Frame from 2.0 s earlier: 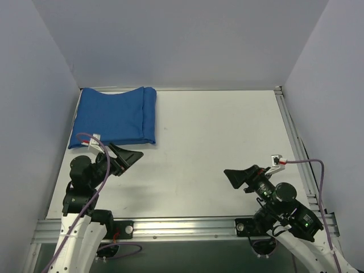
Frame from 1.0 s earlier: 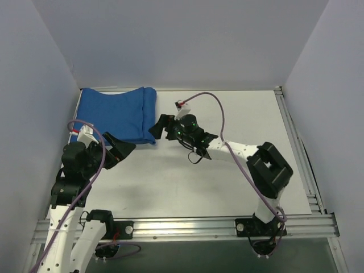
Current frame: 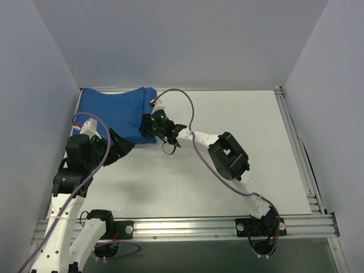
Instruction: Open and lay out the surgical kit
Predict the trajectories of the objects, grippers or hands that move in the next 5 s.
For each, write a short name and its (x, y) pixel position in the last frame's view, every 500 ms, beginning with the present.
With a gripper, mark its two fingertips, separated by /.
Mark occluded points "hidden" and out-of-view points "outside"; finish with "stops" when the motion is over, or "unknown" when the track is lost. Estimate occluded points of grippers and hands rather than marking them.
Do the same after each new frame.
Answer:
blue surgical drape: (115, 118) (120, 119) (157, 128) (187, 130) (191, 127) stops
robot's left gripper: (120, 151)/(134, 143) (114, 150)/(130, 140) (114, 149)/(129, 138) (136, 146)/(150, 139) (143, 145)/(157, 139) (141, 143)/(156, 139) (152, 140)/(167, 136) (152, 139)/(167, 135) (154, 136)/(168, 133) (183, 132)/(200, 139) (191, 128)/(206, 141)
robot's right gripper: (141, 129)/(150, 128) (153, 125)/(157, 125) (194, 137)/(198, 138) (226, 145)/(231, 146) (216, 127)/(236, 131) (217, 125)/(233, 131) (220, 139)/(233, 145) (219, 140)/(230, 145) (221, 142)/(225, 144) (218, 132)/(219, 133) (217, 131)/(218, 132)

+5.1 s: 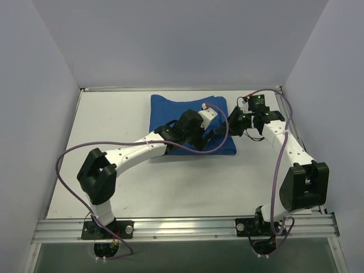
blue surgical drape: (191, 127) (191, 127) (177, 121) (156, 128) (155, 129) (155, 129) (155, 129) (155, 129) (157, 129) (165, 127) (190, 130)
robot's left gripper: (192, 129)/(206, 141) (203, 128)/(203, 128) (133, 110)/(133, 110) (78, 149)/(95, 141) (84, 151)/(99, 143) (88, 150)/(103, 142) (89, 150)/(103, 143) (90, 151)/(104, 143) (94, 153)/(107, 145) stops
robot's right gripper: (217, 130)/(218, 131) (215, 126)/(226, 136) (211, 120)/(227, 127) (164, 136)/(178, 133) (152, 144)/(161, 138) (153, 148)/(162, 142) (153, 149)/(160, 143) (155, 147)/(159, 144) (159, 141)/(160, 140) (258, 112)/(259, 113) (273, 119)/(287, 124)

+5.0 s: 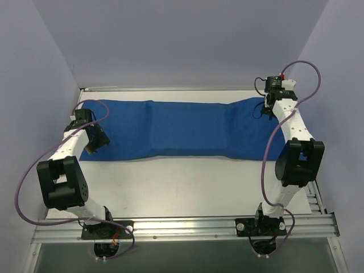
robot's left gripper: (97, 151)/(107, 145) (103, 143)/(103, 143) (100, 141)/(102, 139) (104, 144)/(106, 142) (106, 144)/(108, 142) (104, 143)/(107, 141) (103, 143)/(106, 141) (101, 142)/(104, 140) (98, 142)/(103, 138) stops
robot's right gripper: (271, 116)/(285, 120) (244, 128)/(247, 129) (236, 99)/(248, 107) (230, 107)/(237, 114) (231, 110)/(233, 111) (233, 103)/(235, 105) (233, 114)/(234, 115) (242, 158)/(244, 159) (233, 138)/(248, 145) (181, 114)/(196, 116) (174, 112)/(189, 111)

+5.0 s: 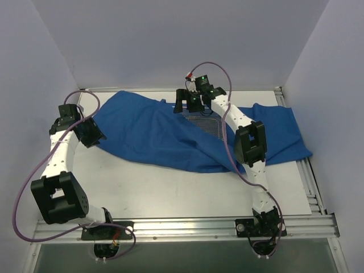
blue surgical drape: (197, 134) (197, 134) (197, 134) (197, 135) (197, 138) (197, 139) (197, 139) (196, 139) (193, 139) (190, 138) (189, 137)
robot's left gripper: (99, 142)/(106, 137) (99, 145)/(106, 140) (99, 146)/(106, 142) (95, 148)/(102, 143) (91, 146)/(98, 141) (113, 125)/(113, 125) (131, 107)/(131, 107) (130, 121)/(130, 121) (115, 125)/(115, 125) (111, 124)/(111, 124) (104, 118)/(106, 116)
robot's right gripper: (174, 112)/(189, 111) (168, 115)/(180, 114) (164, 108)/(165, 107) (136, 143)/(137, 143) (135, 179)/(139, 177) (188, 105)/(193, 105) (227, 101)/(228, 102) (230, 116)/(231, 117) (230, 120)/(231, 121) (226, 108)/(228, 109) (225, 103)/(227, 104)

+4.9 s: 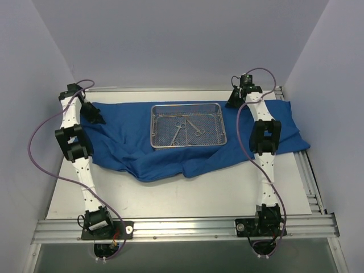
blue surgical drape: (189, 137) (189, 137) (189, 137) (188, 136) (187, 132) (187, 131) stops
wire mesh tray with surgical instruments: (188, 125) (188, 125) (188, 125) (188, 124) (186, 120) (185, 119) stops
robot's left gripper: (105, 122)/(105, 122) (124, 104)/(124, 104) (141, 132)/(141, 132) (138, 133)/(138, 133) (134, 127)/(134, 127) (124, 114)/(124, 114) (134, 121)/(134, 121) (143, 131)/(143, 131) (145, 128)/(145, 128) (141, 125)/(141, 125) (102, 109)/(102, 109)
robot's right gripper: (226, 105)/(227, 106) (234, 99)/(237, 101) (228, 129)/(230, 129) (228, 127)/(230, 127) (222, 113)/(223, 114) (219, 107)/(220, 108) (230, 110)/(231, 111) (227, 128)/(228, 128) (227, 122)/(228, 123) (225, 112)/(226, 112) (225, 111)/(229, 114)

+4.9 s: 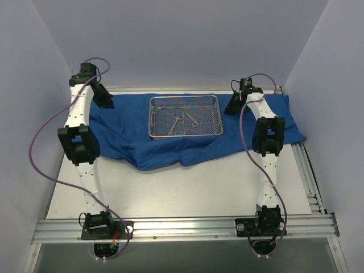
robot's left gripper: (114, 108)/(114, 108) (104, 136)/(110, 132) (97, 137)/(107, 130) (97, 135)/(106, 129) (97, 137)/(106, 131) (97, 142)/(105, 135) (98, 142)/(106, 136) (97, 145)/(105, 138) (101, 153)/(108, 145) (102, 160)/(109, 150) (105, 160)/(111, 152)
robot's right gripper: (224, 112)/(226, 113) (243, 99)/(254, 107) (250, 105)/(260, 111) (254, 100)/(261, 104) (250, 105)/(258, 108) (251, 105)/(255, 107) (248, 104)/(255, 108) (253, 106)/(254, 107) (252, 104)/(253, 105) (252, 90)/(254, 92) (251, 97)/(252, 98)

